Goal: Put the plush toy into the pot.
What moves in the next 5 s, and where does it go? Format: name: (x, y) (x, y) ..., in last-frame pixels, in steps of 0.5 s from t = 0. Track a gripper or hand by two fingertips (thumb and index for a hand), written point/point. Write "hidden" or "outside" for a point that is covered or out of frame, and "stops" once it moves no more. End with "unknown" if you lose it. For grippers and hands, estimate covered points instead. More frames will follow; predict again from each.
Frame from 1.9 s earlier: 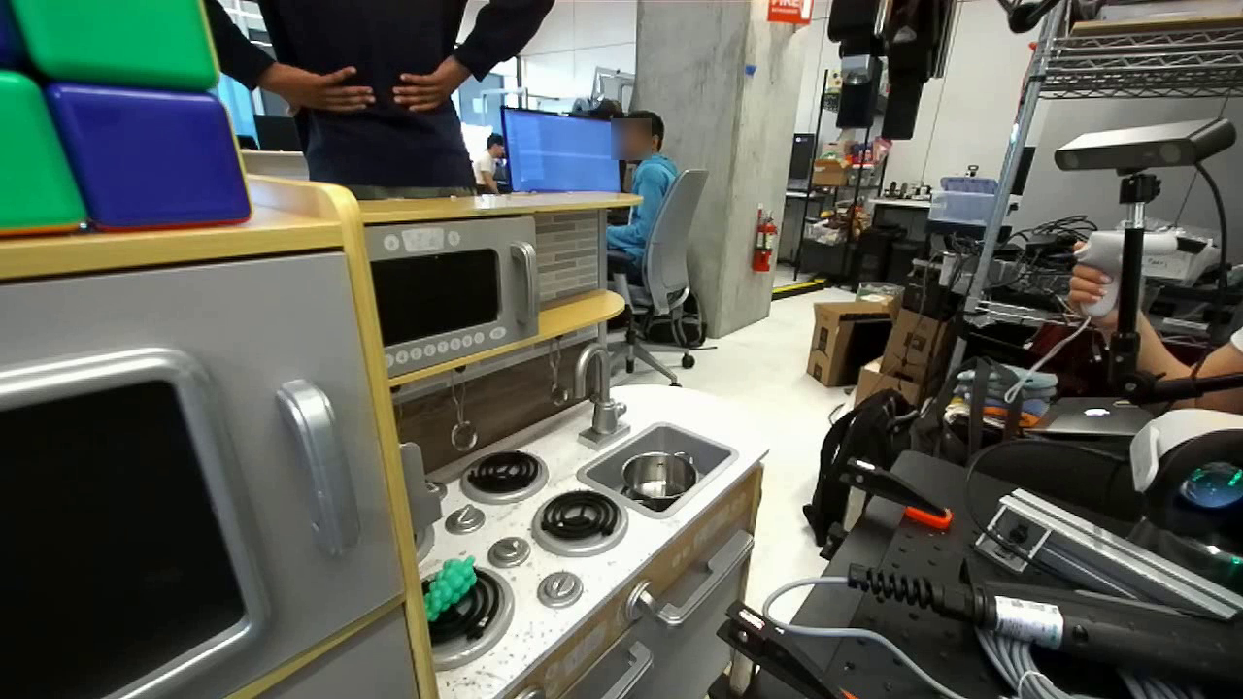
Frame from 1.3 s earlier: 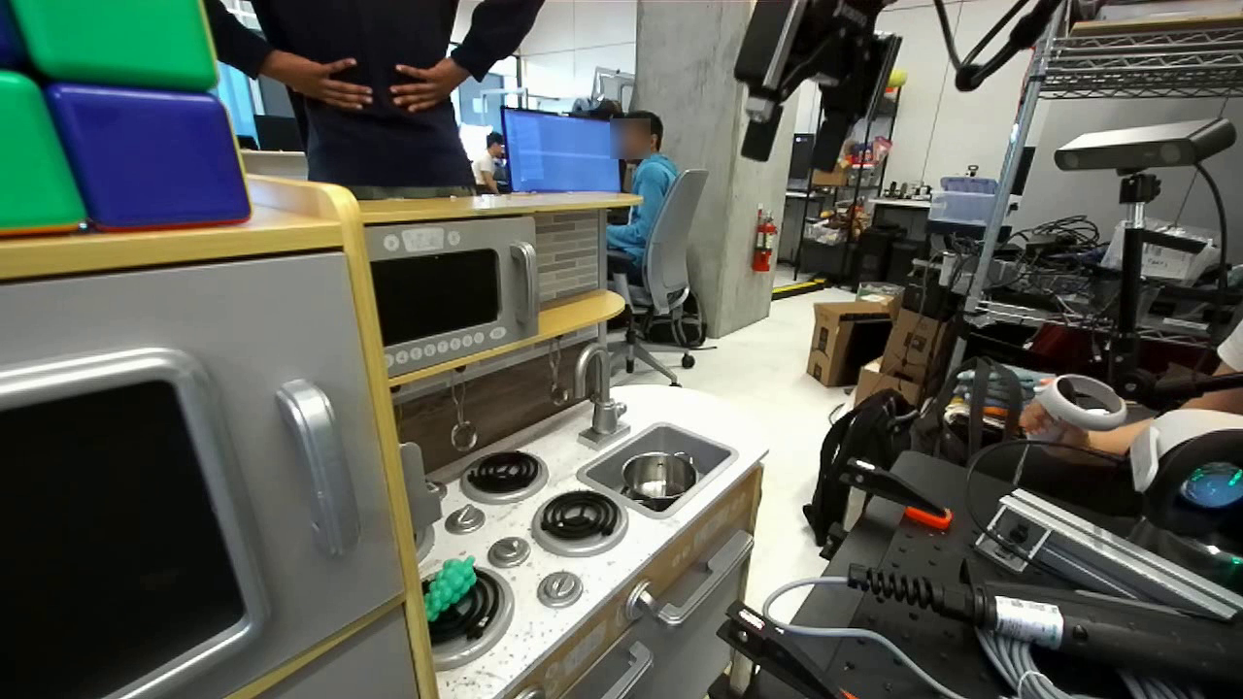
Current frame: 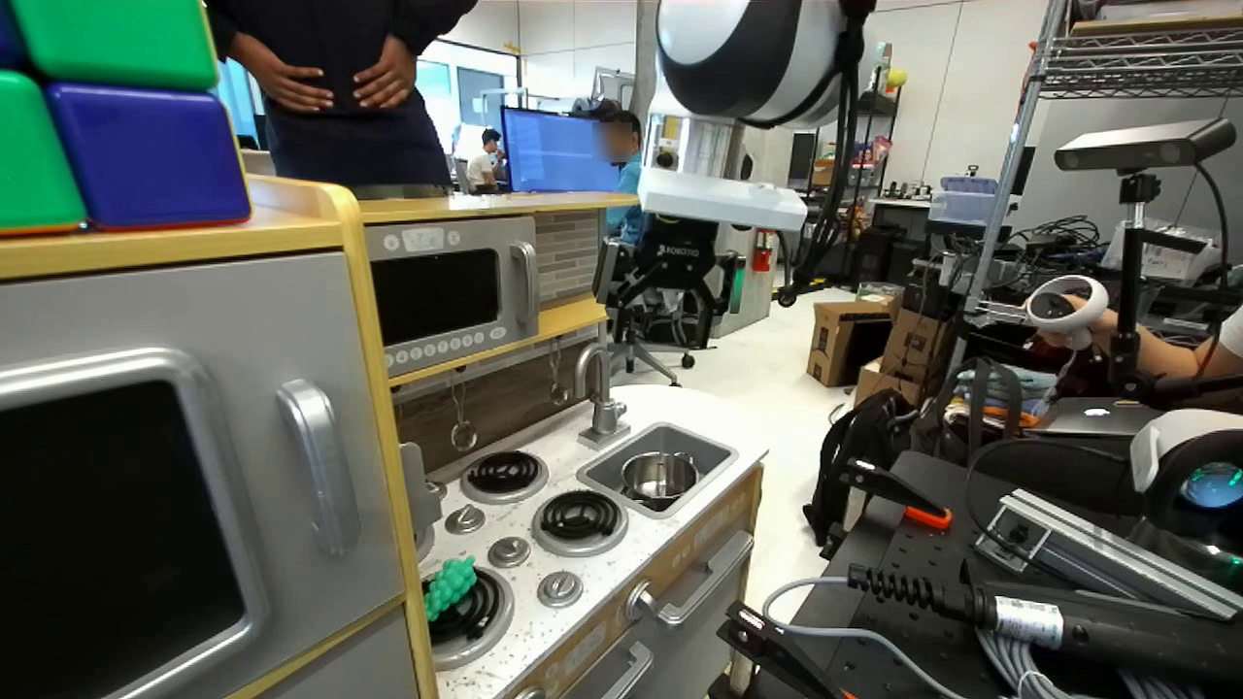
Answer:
green plush toy: (449, 586) (449, 586) (449, 586) (449, 586) (449, 586) (449, 586) (449, 586) (449, 586) (449, 586) (444, 587) (461, 562)
standing person's left hand: (324, 72)/(334, 95) (333, 70)/(343, 92) (356, 72)/(363, 93) (327, 79)/(335, 100) (286, 83)/(297, 103) (286, 82)/(297, 101) (287, 79)/(299, 100) (287, 78)/(298, 99) (286, 79)/(298, 100) (289, 85)/(300, 104) (291, 91)/(301, 108)
standing person's right hand: (354, 78)/(354, 95) (368, 76)/(366, 93) (389, 79)/(387, 97) (362, 87)/(360, 104) (324, 87)/(320, 105) (323, 86)/(320, 103) (325, 84)/(323, 103) (325, 85)/(323, 104) (325, 89)/(323, 106) (327, 94)/(324, 109) (328, 99)/(324, 113)
operator's hand with controller: (1064, 301)/(1037, 322) (1021, 397)/(1004, 417) (989, 455)/(973, 469) outside outside outside outside outside outside outside outside
gripper: (698, 344)/(621, 341) (712, 383)/(636, 374) (603, 460)/(533, 436) (524, 504)/(455, 482) (478, 541)/(402, 523) (483, 547)/(407, 531) (498, 552)/(422, 539) (510, 555)/(437, 546) (508, 569)/(434, 563) (474, 587)/(424, 583) (466, 591)/(427, 587)

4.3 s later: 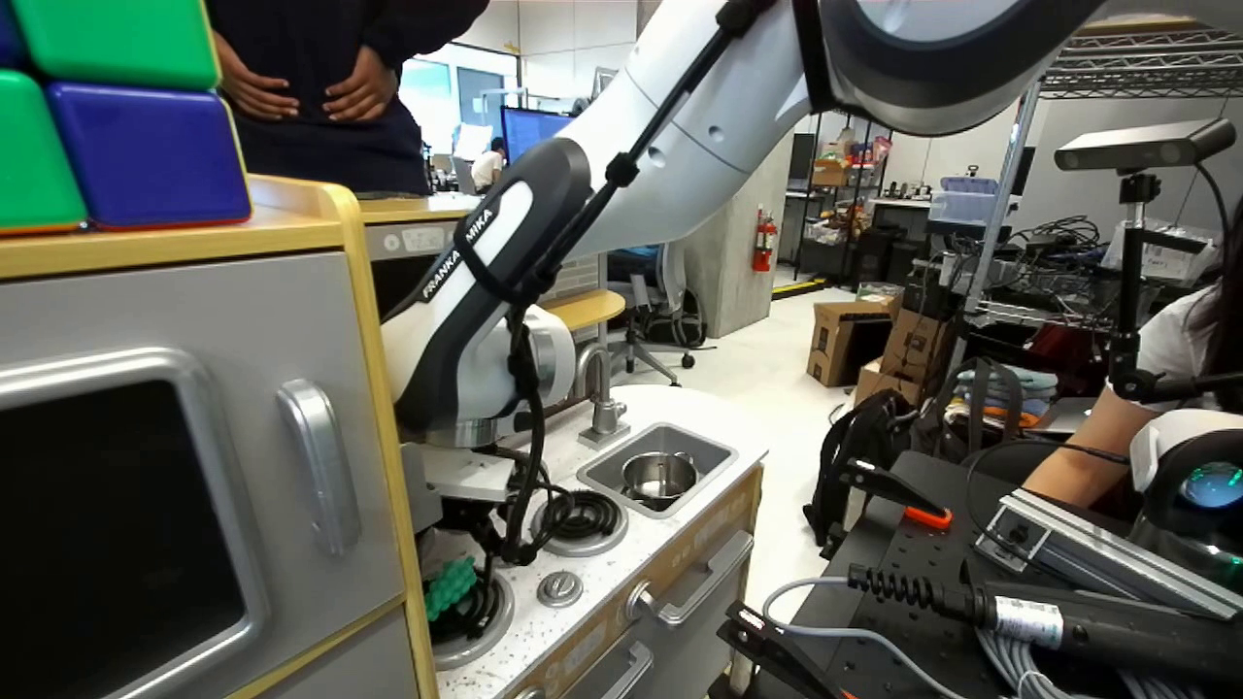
green plush toy: (449, 586) (439, 588) (489, 526) (608, 463) (724, 390) (716, 372) (676, 394) (669, 415) (661, 436) (652, 444) (652, 448)
operator's hand with controller: outside outside (1091, 375)/(1076, 392) (1100, 373)/(1082, 391) (1049, 382)/(1029, 400) (1024, 416)/(1007, 431) (1000, 450)/(985, 466) outside outside outside outside
gripper: (491, 578)/(421, 572) (466, 591)/(426, 588) (512, 534)/(476, 527) (628, 473)/(600, 462) (742, 400)/(717, 388) (727, 384)/(703, 372) (692, 404)/(668, 392) (672, 424)/(649, 412) (681, 443)/(658, 433) (670, 453)/(647, 443) (671, 454)/(648, 446)

